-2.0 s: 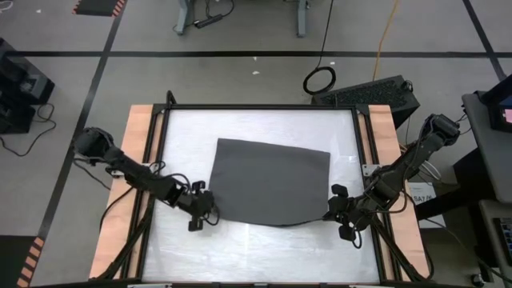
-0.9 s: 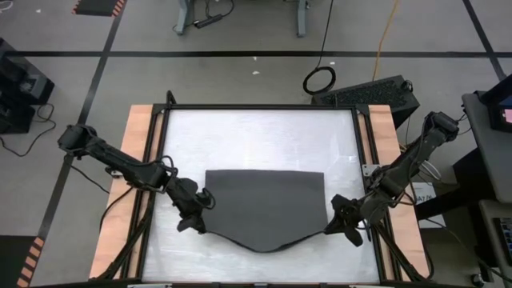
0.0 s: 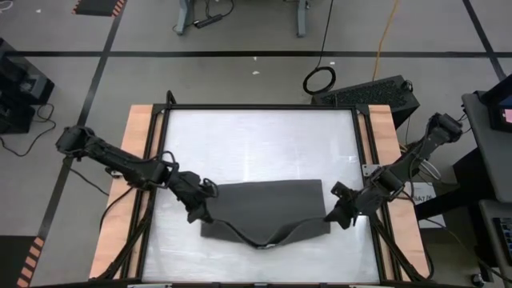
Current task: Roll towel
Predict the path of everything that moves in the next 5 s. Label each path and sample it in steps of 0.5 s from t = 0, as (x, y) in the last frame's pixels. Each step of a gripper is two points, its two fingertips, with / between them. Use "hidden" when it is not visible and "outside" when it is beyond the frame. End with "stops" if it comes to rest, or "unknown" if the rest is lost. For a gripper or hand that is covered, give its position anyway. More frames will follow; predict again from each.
dark grey towel: (266, 212) (266, 209) (260, 210) (258, 213) (259, 207) (257, 198) (257, 196) (259, 201) (261, 205) (263, 207) (264, 209)
robot's left gripper: (212, 222)/(212, 222) (210, 218)/(210, 218) (199, 227)/(199, 227) (201, 213)/(201, 214) (203, 204)/(203, 205) (202, 195)/(202, 195) (193, 218)/(193, 219) (198, 233)/(198, 233) (202, 241)/(201, 241) (204, 239)/(204, 239) (210, 237)/(209, 241)
robot's right gripper: (325, 220)/(325, 220) (322, 212)/(322, 212) (324, 228)/(324, 228) (319, 212)/(319, 212) (317, 200)/(317, 200) (318, 189)/(318, 189) (330, 213)/(330, 213) (331, 223)/(331, 223) (332, 226)/(332, 226) (337, 224)/(337, 224) (336, 223)/(336, 223)

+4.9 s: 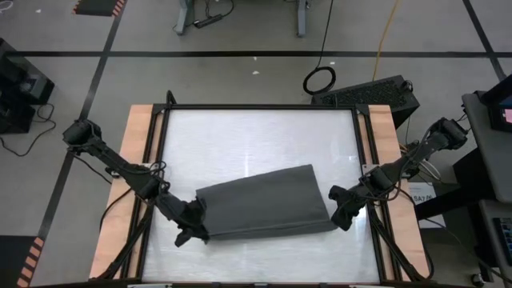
dark grey towel: (265, 206) (264, 220) (265, 221) (265, 221) (264, 221) (264, 220) (263, 217) (262, 212) (261, 210) (258, 209) (258, 201)
robot's left gripper: (209, 238)/(208, 239) (207, 238)/(205, 245) (218, 208)/(219, 215) (217, 201)/(219, 208) (211, 200)/(217, 204) (219, 201)/(224, 203) (212, 195)/(216, 200) (208, 209)/(213, 212) (217, 199)/(222, 201) (225, 191)/(227, 197) (220, 194)/(224, 199)
robot's right gripper: (337, 223)/(337, 223) (336, 233)/(338, 229) (327, 229)/(333, 225) (303, 202)/(307, 201) (291, 177)/(291, 177) (301, 175)/(301, 175) (301, 175)/(301, 175) (292, 149)/(292, 149) (289, 162)/(289, 162) (289, 167)/(289, 167) (276, 148)/(276, 148)

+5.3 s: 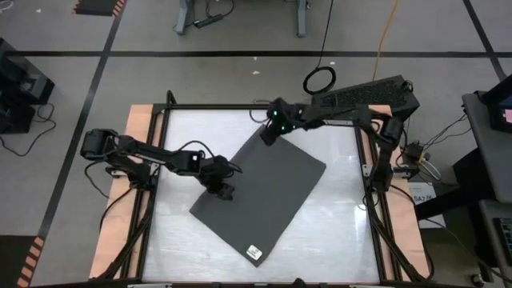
robot's left gripper: (227, 196)/(232, 199) (228, 189)/(230, 194) (210, 207)/(207, 213) (201, 197)/(198, 205) (201, 197)/(198, 206) (202, 195)/(200, 204) (204, 192)/(202, 201) stops
robot's right gripper: (270, 131)/(270, 131) (282, 152)/(282, 152) (270, 194)/(270, 193) (252, 249)/(252, 237) (258, 271)/(258, 252) (254, 271)/(254, 255) (253, 270)/(254, 254) (258, 276)/(259, 263) (254, 273)/(255, 264) (254, 273)/(255, 264) (258, 265)/(260, 257)

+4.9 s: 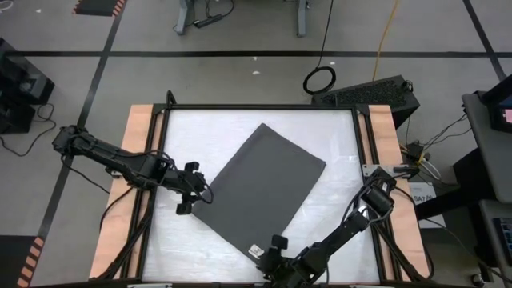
dark grey towel: (258, 193) (259, 194) (259, 195) (260, 196) (261, 199) (261, 200) (261, 205) (260, 210) (260, 212) (260, 206) (261, 202)
robot's left gripper: (205, 190)/(203, 199) (205, 190)/(203, 199) (203, 194)/(202, 203) (195, 208)/(190, 223) (200, 216)/(191, 227) (200, 219)/(194, 226) (199, 225)/(199, 226) (197, 242)/(197, 242) (202, 251)/(202, 251) (219, 229)/(219, 229) (214, 210)/(214, 210)
robot's right gripper: (257, 266)/(259, 257) (256, 267)/(259, 255) (259, 260)/(259, 258) (260, 262)/(260, 262) (265, 266)/(265, 265) (265, 267)/(265, 266) (266, 269)/(266, 269) (274, 272)/(274, 272) (296, 251)/(296, 251) (306, 229)/(306, 229) (303, 211)/(304, 210)

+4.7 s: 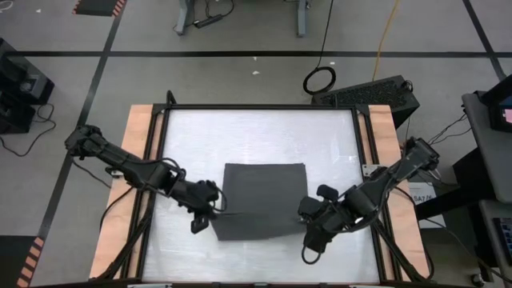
dark grey towel: (261, 203) (262, 202) (259, 201) (260, 214) (258, 211) (259, 207) (261, 207) stops
robot's left gripper: (215, 217)/(215, 217) (213, 209)/(213, 209) (205, 227)/(205, 227) (213, 239)/(213, 239) (213, 209)/(213, 209) (213, 192)/(213, 192) (216, 189)/(216, 189) (220, 188)/(220, 188) (220, 183)/(220, 183) (217, 175)/(218, 180) (212, 170)/(216, 176)
robot's right gripper: (307, 221)/(307, 221) (306, 213)/(306, 213) (309, 235)/(309, 235) (320, 247)/(320, 247) (308, 209)/(308, 208) (301, 194)/(301, 194) (303, 192)/(303, 191) (298, 183)/(298, 183) (296, 178)/(296, 178) stops

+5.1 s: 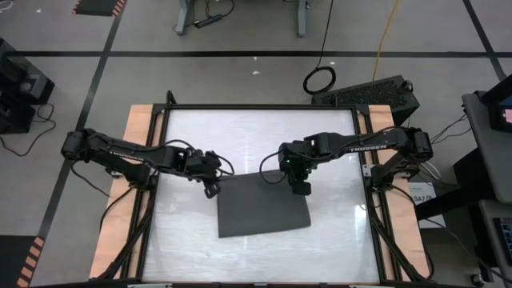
robot's left gripper: (217, 173)/(220, 179) (216, 177)/(220, 183) (217, 180)/(220, 186) (222, 181)/(225, 188) (214, 183)/(218, 189) (212, 185)/(215, 191) (215, 182)/(217, 189) (214, 189)/(216, 195) (210, 179)/(216, 181) (213, 178)/(219, 180) (217, 181)/(220, 182)
robot's right gripper: (292, 175)/(292, 175) (293, 170)/(293, 167) (300, 170)/(303, 160) (301, 164)/(303, 156) (297, 173)/(299, 165) (291, 165)/(292, 164) (288, 163)/(288, 162) (287, 156)/(288, 156) stops

